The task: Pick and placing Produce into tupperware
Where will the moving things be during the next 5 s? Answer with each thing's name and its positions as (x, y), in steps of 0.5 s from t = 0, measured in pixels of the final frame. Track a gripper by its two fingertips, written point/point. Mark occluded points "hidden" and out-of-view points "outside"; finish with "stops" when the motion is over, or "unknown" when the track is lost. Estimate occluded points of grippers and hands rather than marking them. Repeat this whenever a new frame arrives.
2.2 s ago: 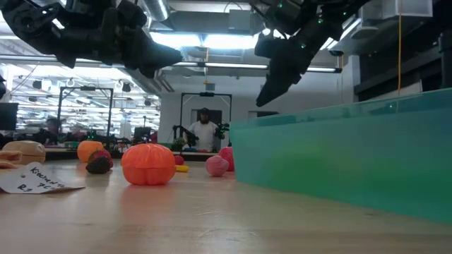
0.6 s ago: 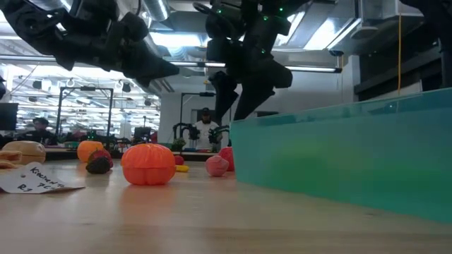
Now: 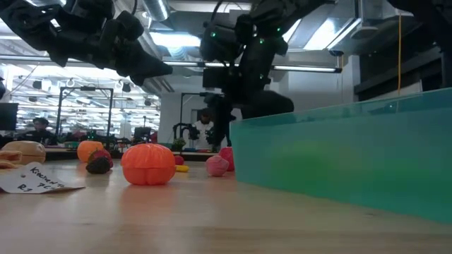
red toy fruit: (230, 159) (230, 159) (230, 159) (229, 158) (227, 134) (231, 90) (258, 68) (300, 56) (338, 45) (361, 46) (370, 57)
robot's right gripper: (238, 152)/(217, 146) (238, 167)/(217, 158) (236, 166)/(219, 159) (232, 164)/(221, 159) (226, 142)/(219, 139) (228, 89)/(225, 91) (252, 61)/(249, 65) (293, 39)/(286, 47) (342, 39)/(324, 50) (370, 37)/(346, 50) (385, 62)/(358, 72)

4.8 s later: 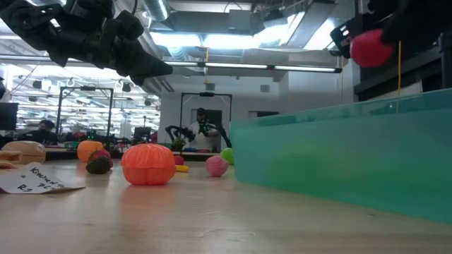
red toy fruit: (372, 49) (366, 71) (368, 108) (369, 107) hidden hidden hidden hidden hidden hidden hidden
robot's right gripper: (383, 44)/(355, 57) (377, 72)/(349, 81) (381, 114)/(354, 115) (380, 112)/(353, 114) (382, 153)/(354, 150) (391, 171)/(362, 168) (396, 177)/(358, 172) (380, 142)/(341, 142) (332, 70)/(305, 79) (297, 43)/(278, 53) (266, 53)/(260, 59)

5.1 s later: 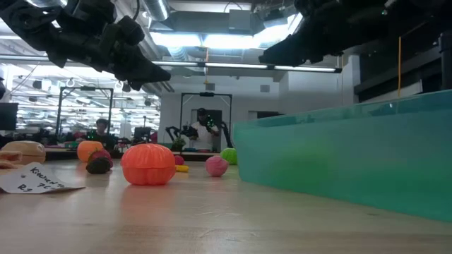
robot's left gripper: (171, 78)/(171, 78) (170, 85)/(170, 83) (159, 91)/(154, 84) (138, 91)/(129, 83) (123, 96)/(111, 85) (110, 114)/(98, 107) (108, 140)/(96, 137) (104, 159)/(92, 160) (104, 166)/(92, 169) (107, 166)/(96, 168) (103, 166)/(98, 167)
robot's right gripper: (264, 55)/(259, 60) (262, 52)/(257, 57) (261, 48)/(256, 54) (259, 43)/(254, 48) (253, 51)/(250, 55) stops

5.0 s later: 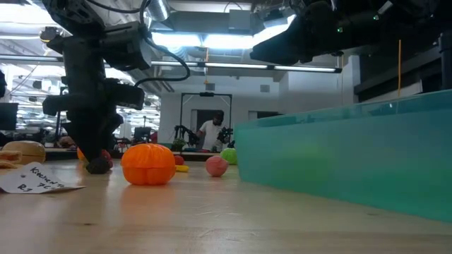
red toy strawberry: (101, 160) (116, 153) (158, 128) (204, 88) (216, 51) (226, 22) (245, 21) (263, 20) (281, 32) (309, 56) (332, 85)
robot's left gripper: (103, 166)/(98, 167) (115, 163)/(110, 164) (168, 136)/(164, 136) (212, 89)/(209, 86) (226, 47)/(222, 42) (230, 21)/(225, 14) (262, 39)/(257, 32) (272, 33)/(267, 25) (283, 32)/(279, 24) (321, 64)/(319, 57) (337, 98)/(335, 94)
robot's right gripper: (253, 51)/(250, 57) (253, 51)/(250, 57) (253, 52)/(250, 57) (256, 46)/(253, 52) (295, 20)/(285, 31) (325, 19)/(311, 30) (331, 23)/(315, 36) (333, 31)/(317, 43) (335, 32)/(319, 45) (337, 36)/(320, 49) (340, 43)/(322, 55)

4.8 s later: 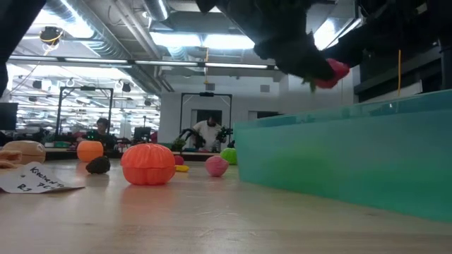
red toy strawberry: (328, 73) (338, 102) hidden hidden hidden hidden hidden hidden hidden hidden hidden
robot's left gripper: (332, 83)/(329, 78) (339, 111)/(338, 107) (336, 136)/(334, 134) (328, 141)/(326, 141) (328, 122)/(329, 121) (301, 65)/(298, 56) (238, 41)/(231, 29) (186, 74)/(183, 68) (172, 95)/(173, 91) (128, 102)/(135, 101) (96, 100)/(105, 101)
robot's right gripper: (339, 43)/(322, 55) (340, 43)/(322, 56) (340, 43)/(322, 56) (340, 44)/(322, 56) (342, 49)/(324, 61) (341, 46)/(323, 58) (331, 45)/(315, 57) (308, 48)/(296, 57) (297, 56)/(289, 64) (291, 51)/(286, 58) (290, 51)/(285, 58)

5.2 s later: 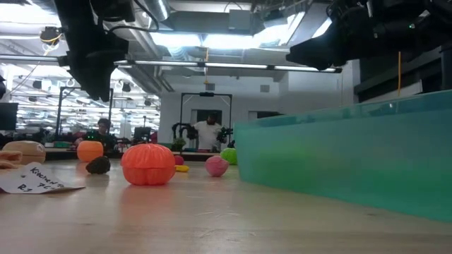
robot's left gripper: (97, 100)/(105, 101) (96, 100)/(105, 103) (90, 102)/(108, 104) (91, 113)/(113, 114) (90, 129)/(109, 130) (80, 139)/(98, 143) (80, 151)/(98, 154) (81, 157)/(100, 160) (82, 157)/(98, 160) (83, 157)/(97, 160) (90, 158)/(101, 159)

